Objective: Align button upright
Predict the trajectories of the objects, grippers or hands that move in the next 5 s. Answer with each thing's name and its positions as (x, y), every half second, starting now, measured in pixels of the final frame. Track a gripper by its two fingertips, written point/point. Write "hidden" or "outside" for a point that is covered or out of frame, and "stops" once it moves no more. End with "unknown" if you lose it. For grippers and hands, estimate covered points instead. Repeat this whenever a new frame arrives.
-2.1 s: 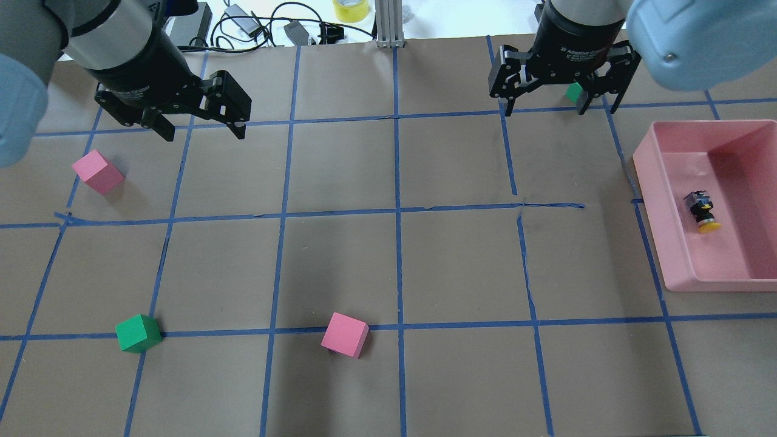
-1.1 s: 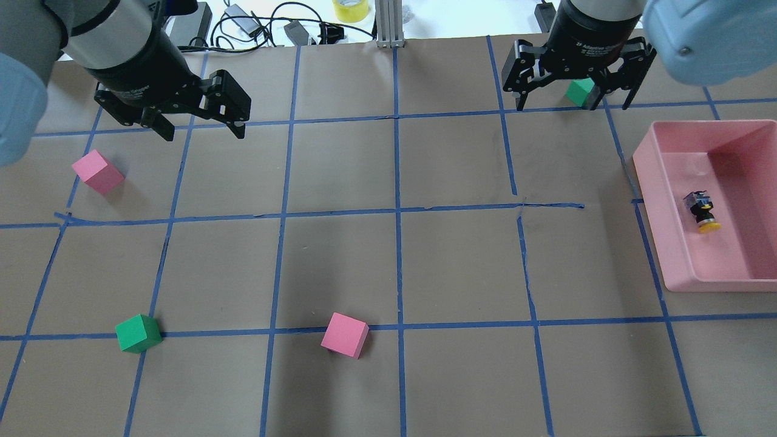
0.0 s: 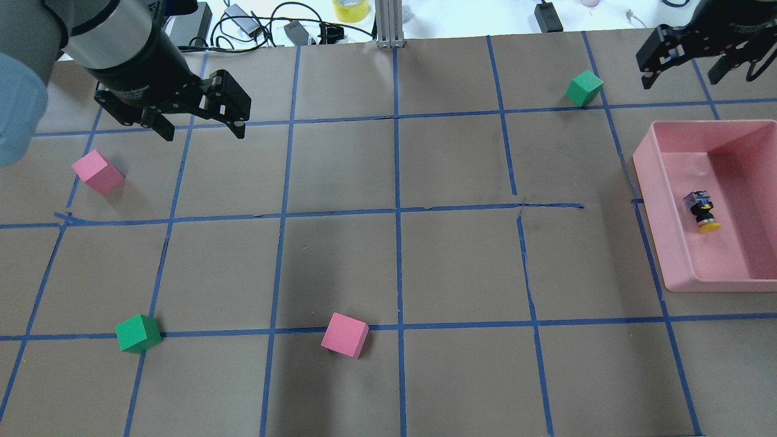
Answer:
robot's right gripper: (648, 84)/(710, 81) (711, 122)/(768, 117) (699, 164)/(748, 161) (700, 179)/(747, 175) (697, 182)/(742, 178) (696, 186)/(740, 181) (687, 194)/(730, 190) (681, 200)/(722, 197) (678, 204)/(719, 200) (679, 207)/(715, 204) (689, 209)/(704, 208)

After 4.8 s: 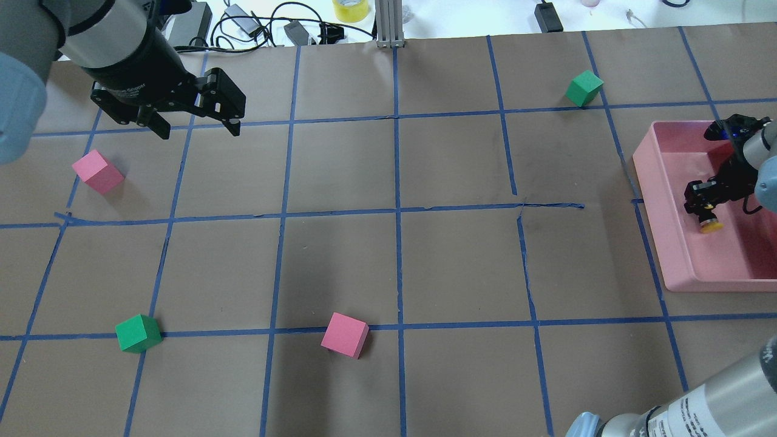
yellow-capped black push button: (705, 211) (713, 207) (745, 179) (744, 130) (609, 120) (513, 139) (424, 162) (401, 184) (390, 198) (390, 205) (391, 209)
robot's right gripper: (687, 209)/(705, 207) (694, 206)/(710, 204) (723, 180)/(740, 178) (723, 127)/(741, 124) (587, 114)/(605, 113) (470, 134)/(488, 134) (408, 156)/(424, 155) (388, 179)/(403, 176) (379, 192)/(394, 191) (380, 200)/(395, 198) (382, 205)/(397, 204)

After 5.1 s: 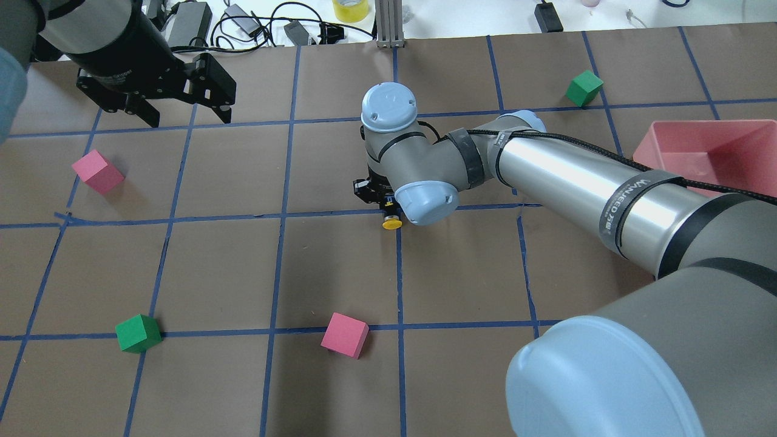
robot's left gripper: (161, 122)/(227, 117) (173, 133)/(237, 127) (187, 147)/(248, 140) (212, 147)/(272, 137) (250, 155)/(304, 144) (294, 172)/(342, 162) (342, 197)/(388, 188) (362, 205)/(406, 197) (365, 209)/(406, 203) (372, 214)/(409, 211) (384, 214)/(399, 213)
robot's right gripper: (382, 205)/(397, 204) (383, 207)/(397, 206) (379, 207)/(401, 205) (374, 181)/(418, 177) (440, 156)/(488, 152) (504, 142)/(562, 138) (516, 136)/(579, 131) (523, 130)/(587, 123) (528, 121)/(591, 111) (523, 122)/(585, 114) (523, 126)/(585, 117)

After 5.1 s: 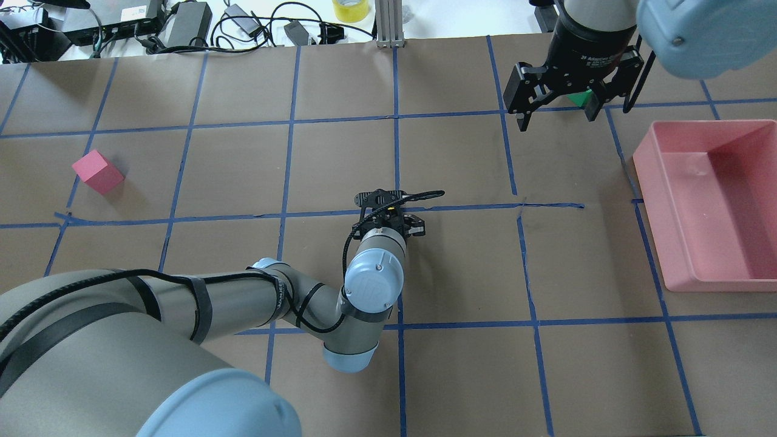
yellow-capped black push button: hidden hidden hidden (400, 182) (405, 173) (403, 181) (399, 195) (390, 204) stops
robot's left gripper: (384, 214)/(399, 213) (388, 192)/(403, 191) (380, 178)/(395, 174) (398, 190)/(410, 180) (406, 182)/(414, 168) (403, 190)/(410, 176) (402, 204)/(408, 191) (396, 210)/(408, 185) (386, 203)/(405, 165) (349, 179)/(379, 142) (276, 171)/(328, 149)

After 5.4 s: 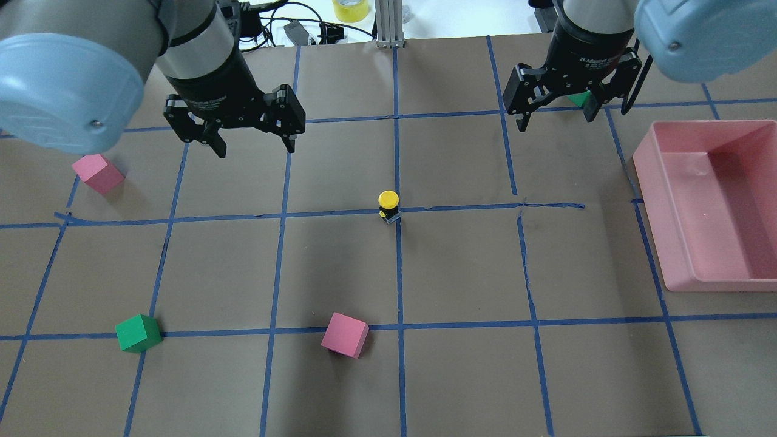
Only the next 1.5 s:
robot's left gripper: (225, 152)/(288, 147) (180, 140)/(244, 137) (173, 135)/(236, 131) (170, 135)/(233, 131)

